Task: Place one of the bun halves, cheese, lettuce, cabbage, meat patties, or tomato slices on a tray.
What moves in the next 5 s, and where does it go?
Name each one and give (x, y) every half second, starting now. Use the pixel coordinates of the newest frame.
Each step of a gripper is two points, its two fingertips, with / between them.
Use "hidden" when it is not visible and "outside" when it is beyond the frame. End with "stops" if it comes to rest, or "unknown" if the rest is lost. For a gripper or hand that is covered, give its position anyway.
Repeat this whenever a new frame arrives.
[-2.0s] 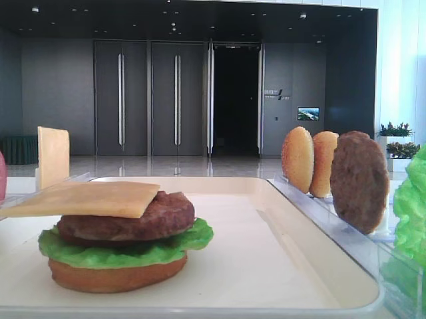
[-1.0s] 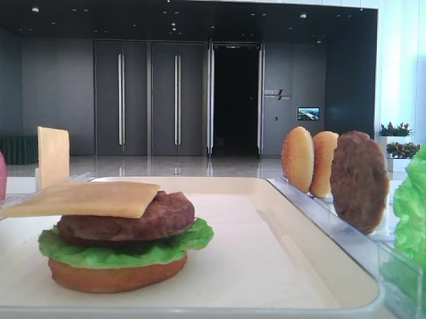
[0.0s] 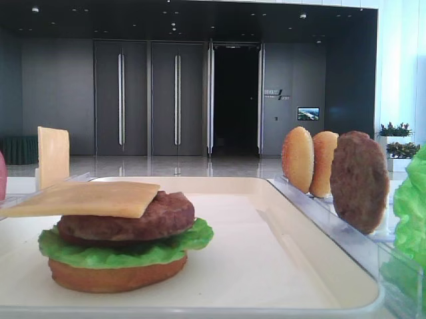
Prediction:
black robot gripper: outside outside outside outside outside outside (331, 86)/(391, 91) (264, 80)/(324, 89) (253, 110)/(311, 118) (266, 125)/(321, 127) (266, 125)/(320, 129)

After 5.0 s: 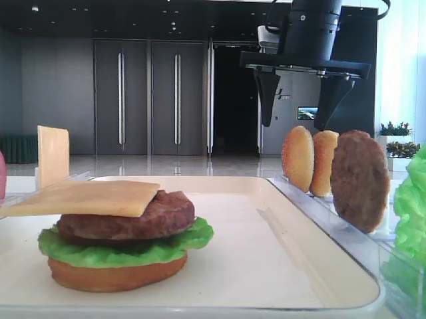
sesame top bun: (298, 160) (298, 160) (298, 160) (298, 160) (291, 143) (283, 122) (288, 79) (319, 53) (367, 52) (393, 45) (410, 62)
black robot gripper: (266, 125)/(319, 129) (265, 124)/(318, 129) (260, 134)/(314, 138) (272, 143)/(310, 144) (273, 126)/(300, 126) (269, 103)/(289, 102) (275, 59)/(297, 58) (303, 29)/(332, 26) (345, 18)/(384, 15) (373, 1)/(416, 1) (389, 6)/(424, 6)

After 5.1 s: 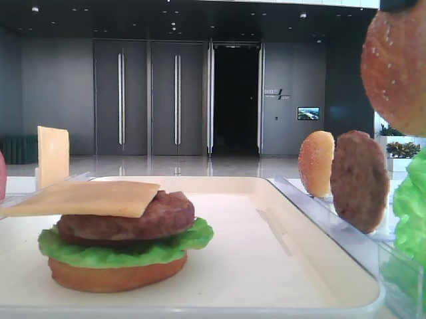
sesame top bun: (414, 66) (260, 42) (130, 38) (29, 32) (50, 70) (70, 108) (86, 137) (92, 143) (93, 146) (99, 151) (106, 156)
black robot gripper: (393, 7)/(425, 7) (269, 0)/(310, 0) (141, 0)/(176, 1) (36, 4)/(71, 8) (56, 33)/(92, 47) (76, 62)/(113, 86) (91, 85)/(131, 115) (97, 92)/(138, 119) (98, 96)/(142, 122) (93, 92)/(149, 136) (84, 84)/(156, 154)

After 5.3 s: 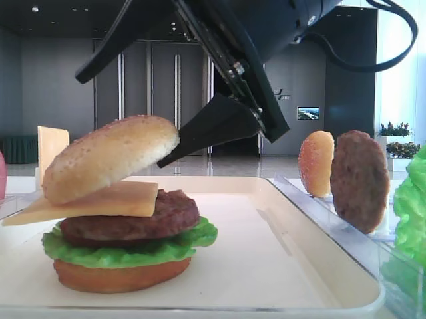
sesame top bun: (111, 158) (113, 161) (130, 180) stops
black robot gripper: (79, 79)/(160, 165) (95, 86)/(176, 164) (149, 87)/(220, 142) (235, 42)/(298, 62) outside outside outside outside outside outside outside

